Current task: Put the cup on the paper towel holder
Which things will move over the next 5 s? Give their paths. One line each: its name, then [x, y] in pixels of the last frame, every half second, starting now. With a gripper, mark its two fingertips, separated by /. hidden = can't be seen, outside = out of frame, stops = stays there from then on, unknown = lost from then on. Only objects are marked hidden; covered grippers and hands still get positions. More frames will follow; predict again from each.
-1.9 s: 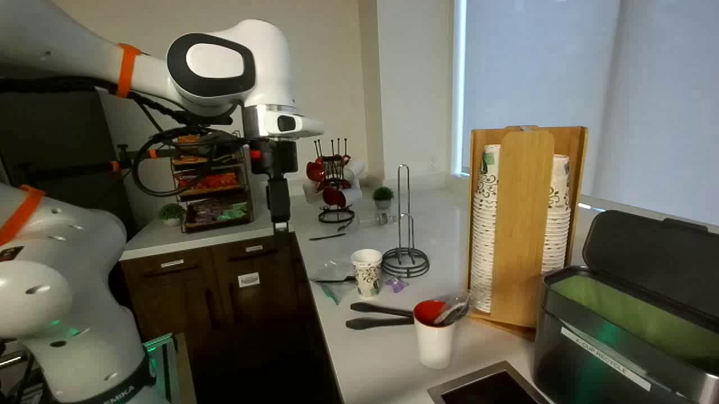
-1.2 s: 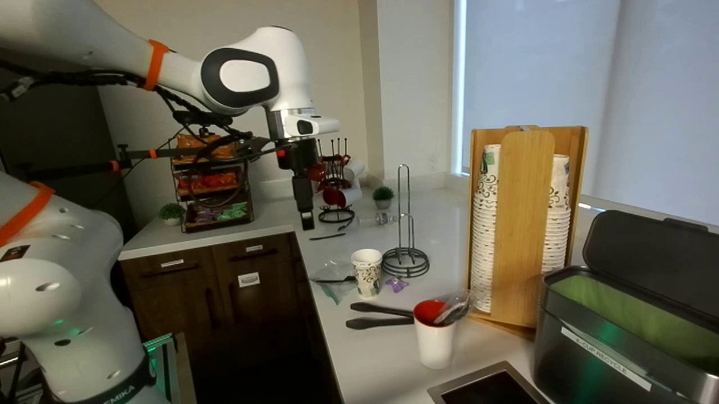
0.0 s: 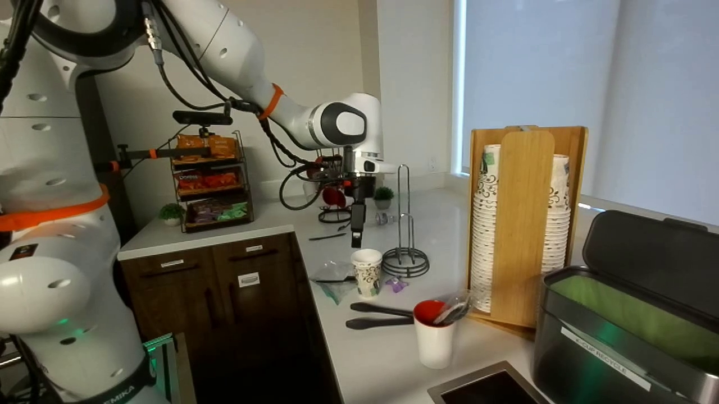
patterned paper cup: [367, 273] [367, 273] [367, 273] [367, 273] [367, 273] [360, 267] [361, 233] [362, 208] [373, 190] [381, 163] [389, 134]
gripper: [358, 248]/[359, 240] [368, 266]/[360, 250] [362, 272]/[350, 254] [364, 281]/[359, 262] [362, 271]/[360, 265] [356, 259]/[355, 259] [353, 225]/[353, 225] [345, 200]/[346, 199] [350, 193]/[351, 193] [370, 111]/[371, 111] [383, 101]/[384, 102]

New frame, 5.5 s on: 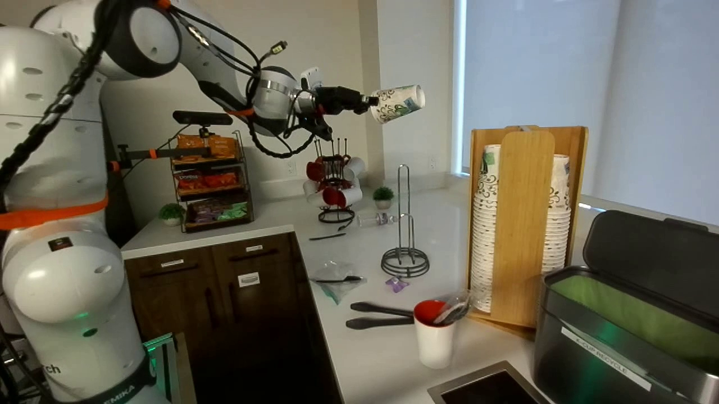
patterned paper cup: [398, 103] [402, 115] [407, 128] [411, 137] [416, 144] [418, 151] [413, 148] stops
gripper: [378, 100]/[379, 101] [388, 133]/[388, 134] [390, 123]/[391, 124] [395, 132]/[396, 134] [400, 135]/[401, 137] [403, 143]/[403, 145] [396, 142]/[397, 144] [393, 138]/[393, 140] [392, 131]/[393, 133] [392, 139]/[393, 140] [394, 141]/[394, 142]

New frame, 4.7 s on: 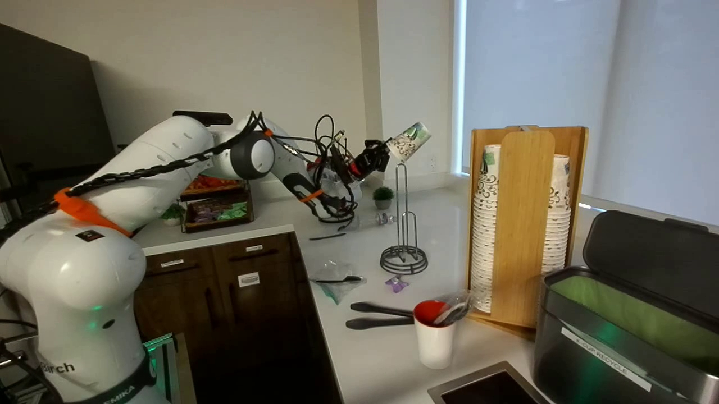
patterned paper cup: [408, 143] [409, 148] [409, 158] [408, 162] [403, 169] [393, 175] [389, 177] [386, 178] [385, 176] [380, 173] [378, 171]
wire paper towel holder: [403, 229] [401, 228] [397, 226] [396, 226] [395, 226] [391, 226] [387, 228] [385, 229] [384, 227] [383, 220] [386, 214]
gripper: [393, 138]/[393, 140] [394, 145]/[395, 146] [394, 156]/[395, 157] [394, 158]/[394, 159] [393, 165]/[394, 167] [392, 161]/[393, 171] [388, 164]/[390, 178] [385, 161]/[388, 178] [385, 163]/[389, 179] [382, 182]/[388, 198] [379, 186]/[386, 203]

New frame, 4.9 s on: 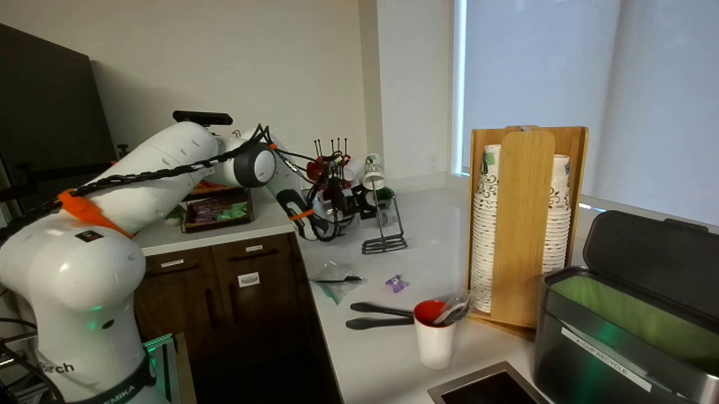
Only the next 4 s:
patterned paper cup: [374, 172] [388, 171] [412, 172] [397, 175] [384, 179] [379, 179] stops
wire paper towel holder: [382, 213] [396, 215] [401, 220] [393, 223] [385, 226] stops
gripper: [377, 187]/[385, 203] [387, 184]/[398, 202] [395, 183]/[407, 203] [382, 184]/[393, 205] [378, 196]/[388, 216] [371, 205]/[381, 223] [363, 211]/[375, 225] [336, 184]/[350, 195] [338, 152]/[355, 164]

